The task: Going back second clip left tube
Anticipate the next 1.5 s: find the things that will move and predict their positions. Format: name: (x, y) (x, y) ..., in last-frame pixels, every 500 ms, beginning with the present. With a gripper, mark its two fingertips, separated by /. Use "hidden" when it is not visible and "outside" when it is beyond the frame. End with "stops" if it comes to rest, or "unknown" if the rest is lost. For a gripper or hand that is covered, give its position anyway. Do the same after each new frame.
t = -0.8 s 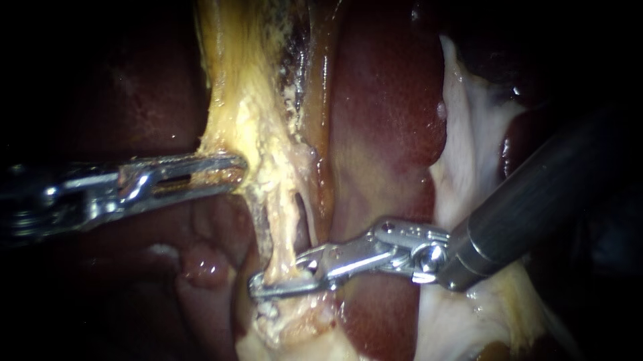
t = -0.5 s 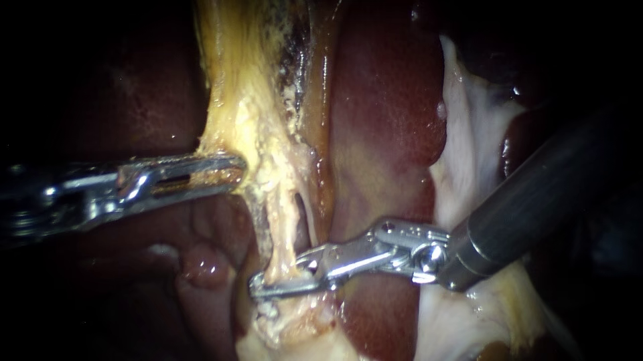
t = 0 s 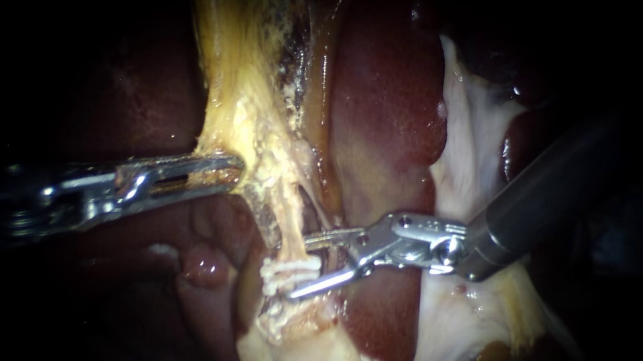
yellowish gallbladder with ducts: (260, 125) (260, 125) (270, 125) (280, 124)
left gripper: (242, 162)/(239, 183) (241, 162)/(238, 183) (258, 160)/(255, 181) (275, 158)/(272, 179)
right gripper: (284, 246)/(288, 296) (336, 215)/(347, 272) (354, 198)/(364, 260) (373, 182)/(382, 248)

